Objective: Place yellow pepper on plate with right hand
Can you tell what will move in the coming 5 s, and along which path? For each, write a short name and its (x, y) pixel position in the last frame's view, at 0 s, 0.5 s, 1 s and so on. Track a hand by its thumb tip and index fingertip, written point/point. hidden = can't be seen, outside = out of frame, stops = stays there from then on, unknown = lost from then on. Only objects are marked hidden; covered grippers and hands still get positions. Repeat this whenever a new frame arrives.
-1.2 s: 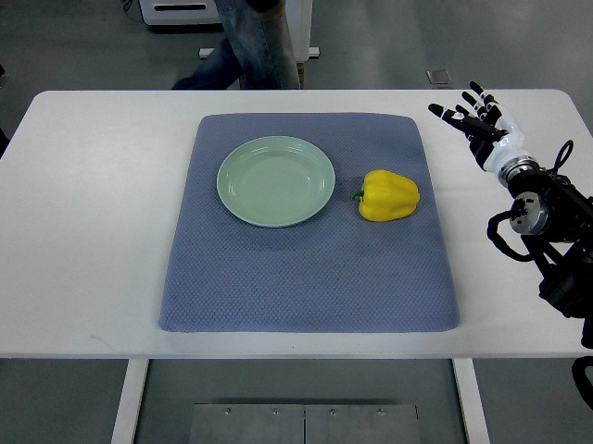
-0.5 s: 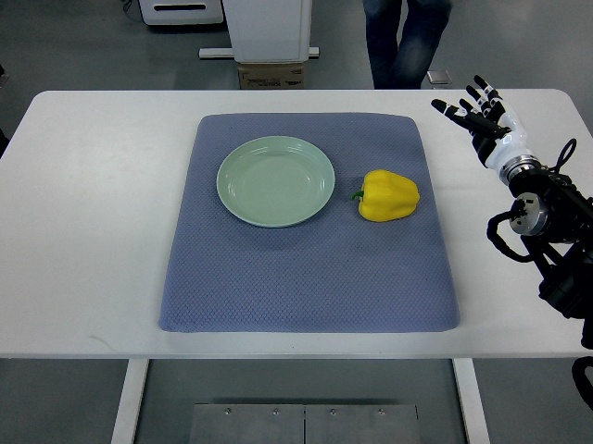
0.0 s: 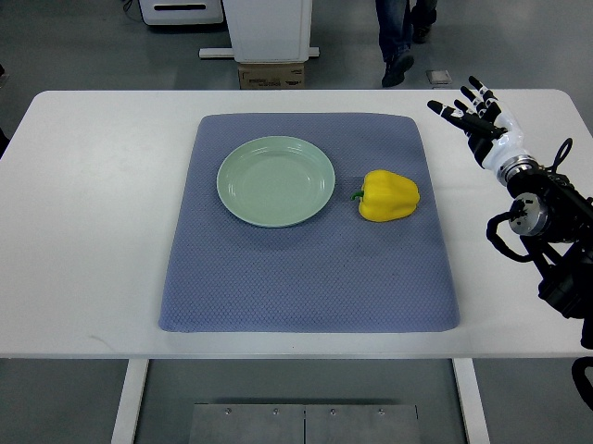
yellow bell pepper: (387, 196) (387, 196) (387, 196) (387, 196) (387, 196) (387, 196) (387, 196) (387, 196) (386, 194) (379, 175) (371, 155)
black and white robot hand: (429, 104)/(470, 78) (423, 107)/(461, 79) (419, 109)/(457, 80) (410, 115)/(444, 71) (386, 150)/(400, 81) (373, 178)/(372, 101) (372, 194)/(363, 123) (372, 210)/(354, 146) (370, 215)/(351, 168) (361, 192)/(348, 154) (351, 167)/(344, 137)

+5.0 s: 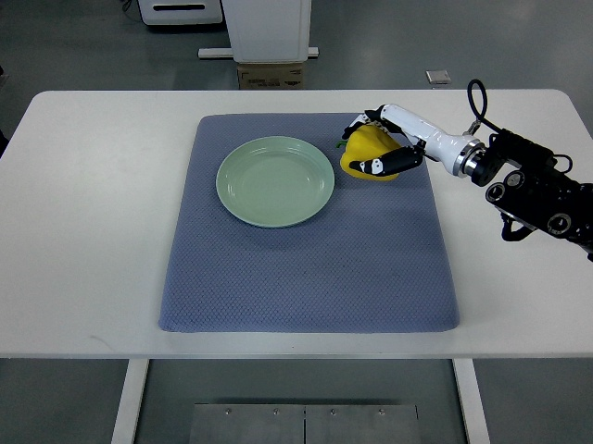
yellow bell pepper: (371, 154) (301, 148) (274, 156) (282, 166) (285, 181) (291, 191) stops
black and white robot hand: (350, 166)/(344, 136) (281, 161)/(273, 131) (252, 169)/(244, 140) (260, 178)/(253, 150) (264, 192)/(257, 165) (272, 205)/(263, 155) (273, 204)/(262, 122) (291, 175)/(291, 95) (335, 136)/(357, 67) (373, 119)/(411, 68) (396, 106)/(438, 69)

